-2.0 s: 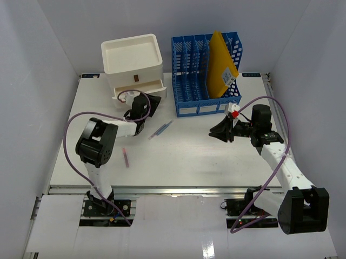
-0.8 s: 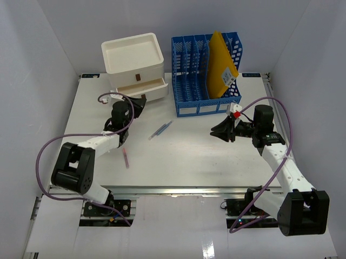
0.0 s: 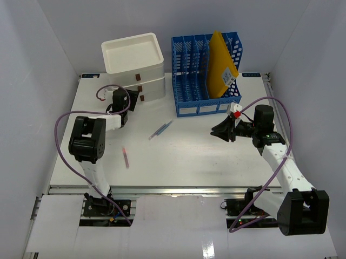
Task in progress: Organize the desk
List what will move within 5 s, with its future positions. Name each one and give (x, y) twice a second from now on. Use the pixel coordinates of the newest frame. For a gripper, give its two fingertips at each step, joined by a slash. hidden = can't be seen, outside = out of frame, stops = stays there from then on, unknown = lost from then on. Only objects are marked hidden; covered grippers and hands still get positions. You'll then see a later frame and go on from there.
white drawer cabinet: (135, 70) (135, 70) (135, 70) (135, 70) (135, 70) (134, 70) (132, 74) stops
white middle drawer: (138, 83) (138, 81) (138, 81) (138, 81) (138, 81) (137, 82) (134, 87) (133, 90) stops
white bottom drawer: (140, 93) (140, 93) (140, 93) (140, 93) (140, 93) (139, 96) (137, 106) (136, 110) stops
robot's left gripper: (135, 100)/(138, 91) (133, 102)/(137, 94) (139, 103)/(148, 101) (137, 100)/(147, 99) (139, 99)/(144, 97) (141, 100)/(141, 100) (136, 116)/(136, 116) (132, 118)/(143, 114) (121, 129)/(136, 125) (116, 135)/(131, 132) (116, 136)/(131, 132)
robot's right gripper: (210, 132)/(211, 129) (211, 132)/(212, 128) (211, 132)/(212, 128) (211, 132)/(212, 128) (211, 132)/(212, 129) (211, 132)/(212, 129) (211, 134)/(212, 130) (201, 166)/(195, 149) (175, 135)/(169, 123) (174, 132)/(170, 122) (171, 130)/(168, 121)

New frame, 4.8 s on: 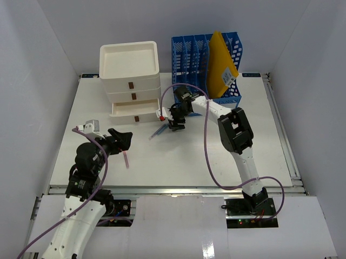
blue pen: (165, 128) (167, 129) (170, 136) (171, 139) (151, 115) (141, 105) (140, 111) stops
pink pen: (125, 158) (125, 158) (125, 158) (125, 158) (125, 158) (125, 158) (125, 158) (126, 158) (128, 159) (129, 128) (130, 103)
robot's left gripper: (116, 135)/(131, 132) (116, 136)/(130, 132) (117, 136)/(131, 133) (118, 145)/(132, 137) (118, 155)/(131, 145) (118, 158)/(131, 148) (119, 160)/(131, 152) (121, 154)/(128, 151) (125, 153)/(127, 152) (131, 127)/(131, 125) (125, 103)/(125, 101)
robot's right gripper: (173, 131)/(169, 121) (170, 128)/(169, 123) (176, 136)/(175, 134) (180, 143)/(179, 141) (151, 106)/(151, 103) (145, 103)/(146, 100) (154, 121)/(154, 112) (186, 141)/(186, 131) (196, 137)/(195, 126) (197, 138)/(196, 127) (197, 139)/(196, 129)

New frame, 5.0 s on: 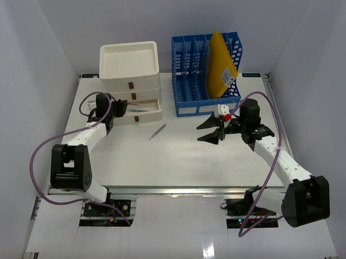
white bottom drawer: (136, 110) (136, 110) (136, 110) (136, 110) (136, 110) (136, 110) (136, 110) (136, 110) (136, 110) (136, 108) (136, 103)
purple pen: (157, 132) (157, 132) (157, 132) (158, 132) (159, 134) (154, 127) (136, 107) hidden (136, 104) stops
robot's left gripper: (126, 103)/(125, 101) (128, 107)/(128, 95) (116, 112)/(125, 104) (109, 130)/(123, 126) (107, 132)/(122, 129) (108, 133)/(122, 129) (107, 133)/(122, 129) (113, 136)/(123, 131) (129, 146)/(130, 141) (131, 128)/(132, 125) (133, 117)/(134, 110)
robot's right gripper: (197, 138)/(196, 128) (186, 151)/(182, 137) (164, 136)/(157, 125) (159, 137)/(155, 131) (160, 137)/(159, 136) (152, 123)/(152, 122) (141, 106)/(142, 102) (142, 116)/(142, 108) (184, 140)/(184, 137) (196, 139)/(196, 137) (197, 139)/(197, 136)

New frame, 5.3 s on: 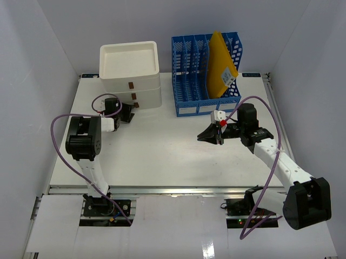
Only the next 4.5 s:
robot's left gripper: (134, 114)/(135, 106) (134, 117)/(137, 108) (131, 118)/(139, 116) (130, 130)/(138, 125) (131, 122)/(132, 119) (128, 116)/(128, 112) (129, 113)/(130, 105) (127, 119)/(130, 110) (123, 112)/(133, 111) (125, 123)/(137, 129)
robot's right gripper: (197, 139)/(197, 136) (199, 137)/(199, 135) (204, 138)/(205, 133) (209, 140)/(210, 134) (209, 142)/(210, 137) (208, 144)/(209, 138) (208, 144)/(209, 138) (210, 144)/(211, 138) (210, 147)/(216, 132) (213, 136)/(224, 124)

